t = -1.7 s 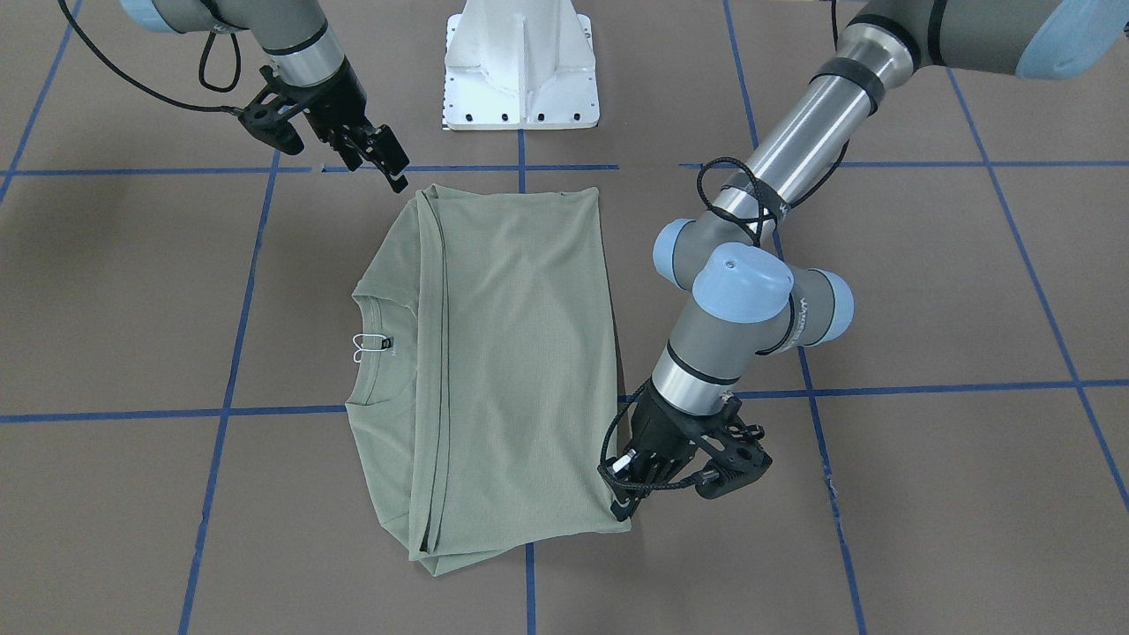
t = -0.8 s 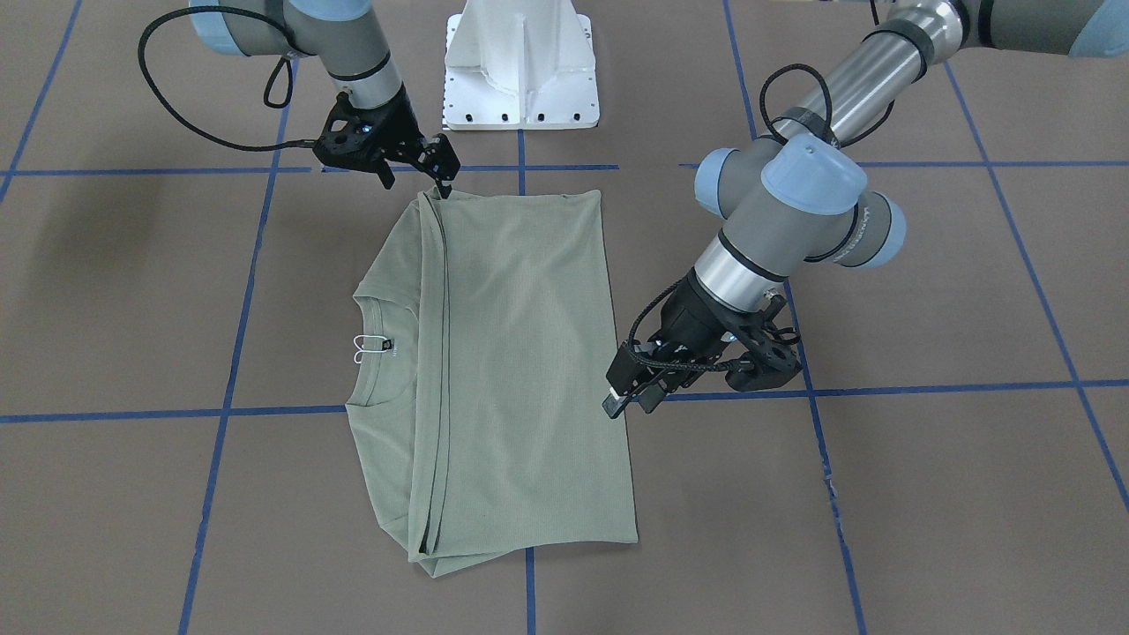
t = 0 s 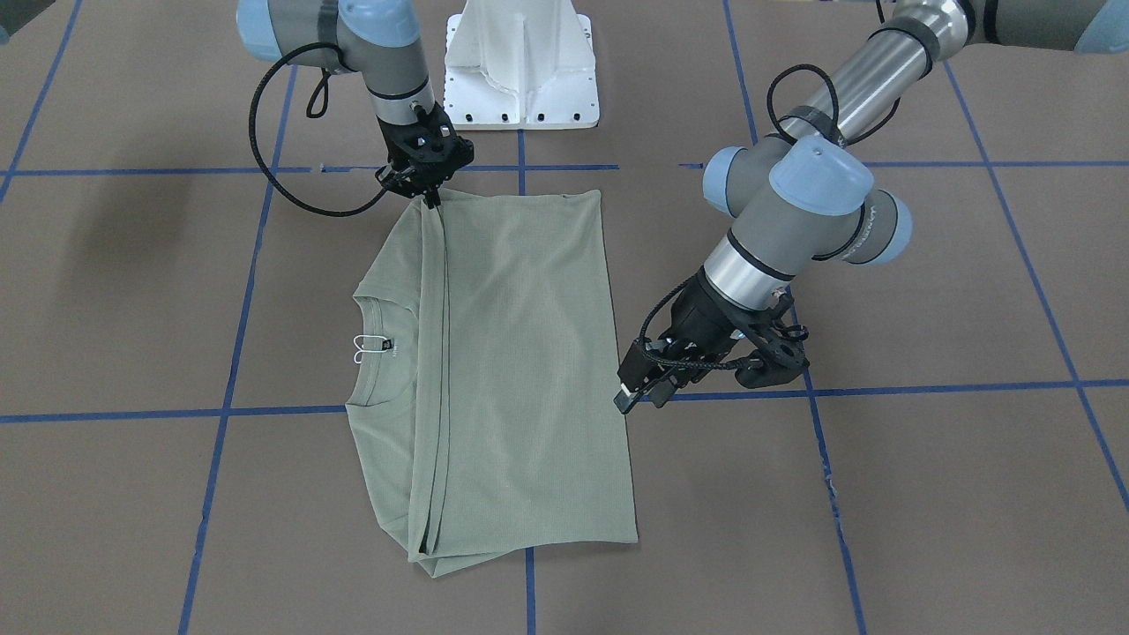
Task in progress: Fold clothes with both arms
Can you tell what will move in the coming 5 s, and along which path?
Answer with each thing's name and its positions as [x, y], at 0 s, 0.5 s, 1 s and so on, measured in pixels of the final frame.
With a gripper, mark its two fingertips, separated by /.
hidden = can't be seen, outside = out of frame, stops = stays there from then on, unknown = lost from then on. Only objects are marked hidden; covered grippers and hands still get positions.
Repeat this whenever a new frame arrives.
robot's left gripper: [652, 405]/[620, 409] [654, 405]/[622, 409] [654, 405]/[621, 410] [654, 405]/[621, 410] [654, 405]/[621, 410] [654, 405]/[621, 410] [655, 405]/[623, 410] [656, 405]/[623, 410] [656, 405]/[623, 410] [656, 405]/[623, 410] [655, 379]/[625, 384]
robot's right gripper: [438, 203]/[427, 208] [429, 216]/[427, 217] [378, 204]/[377, 205] [396, 186]/[380, 191] [413, 187]/[373, 194] [423, 204]/[382, 196] [426, 217]/[387, 202] [428, 222]/[387, 202] [423, 219]/[398, 206] [419, 212]/[417, 211] [425, 208]/[422, 207]

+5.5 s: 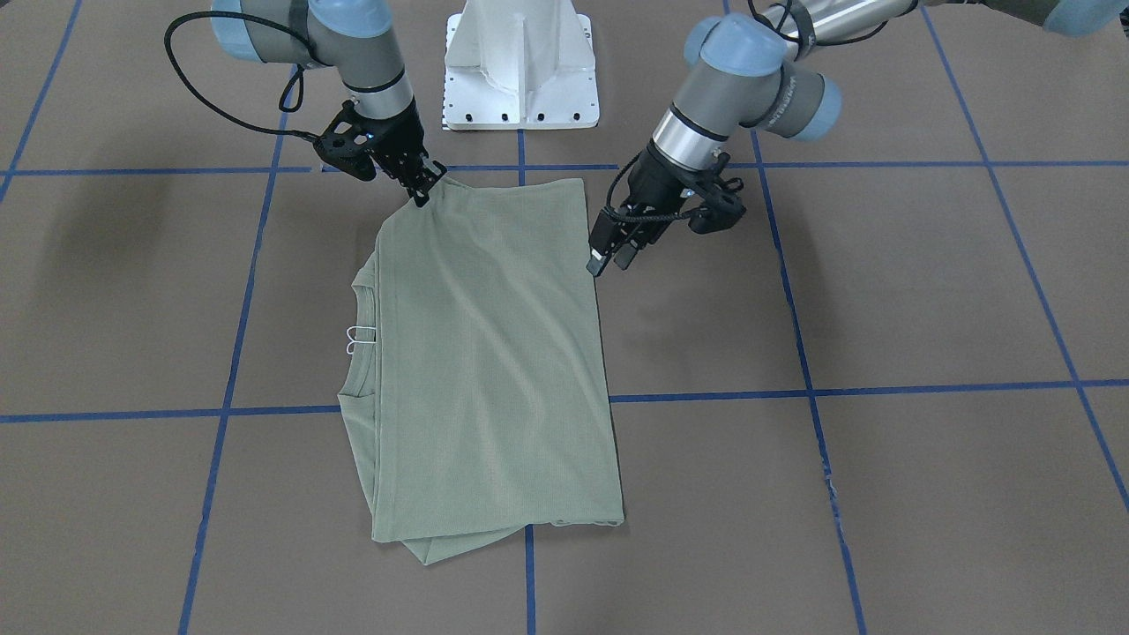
green T-shirt: [483, 367] [483, 367] [483, 367] [483, 367] [483, 350] [482, 325] [482, 311] [484, 341] [486, 370] [486, 382] [484, 386]
robot's left gripper: [616, 267]/[591, 273] [600, 216]/[576, 224] [591, 199]/[568, 206] [578, 197]/[569, 199] [573, 192]/[572, 192] [579, 151]/[578, 151] [562, 132]/[561, 132] [595, 263]/[594, 263] [606, 358]/[605, 359] [623, 446]/[621, 447] [663, 473]/[635, 482]
robot's right gripper: [422, 204]/[420, 203] [422, 204]/[420, 203] [423, 204]/[421, 203] [424, 204]/[421, 203] [425, 200]/[423, 199] [412, 167]/[410, 166] [406, 167]/[404, 166] [404, 270]/[402, 269] [413, 350]/[411, 348] [402, 437]/[392, 432] [347, 507]/[291, 497]

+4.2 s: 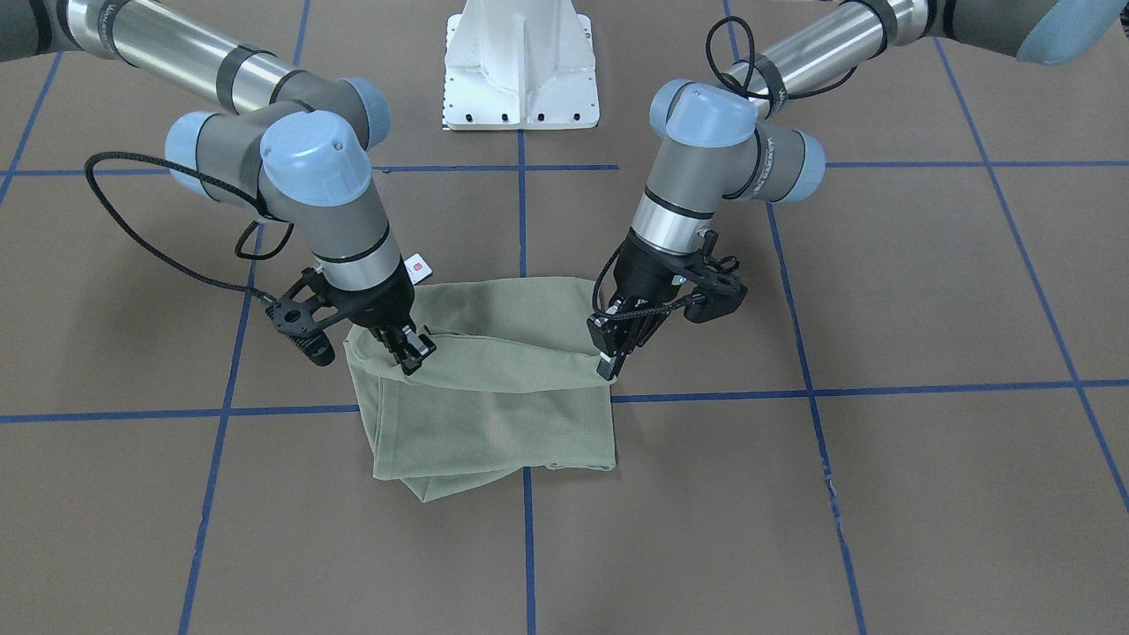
robot's left gripper: [606, 378]/[605, 379] [641, 465]/[629, 469] [669, 470]/[640, 478] [749, 424]/[719, 423] [949, 392]/[914, 384] [1125, 340]/[1081, 328] outside/[1120, 295] outside outside outside outside
robot's right gripper: [412, 370]/[410, 368] [392, 466]/[371, 460] [331, 509]/[266, 499] [202, 503]/[132, 493] outside outside outside outside outside stops

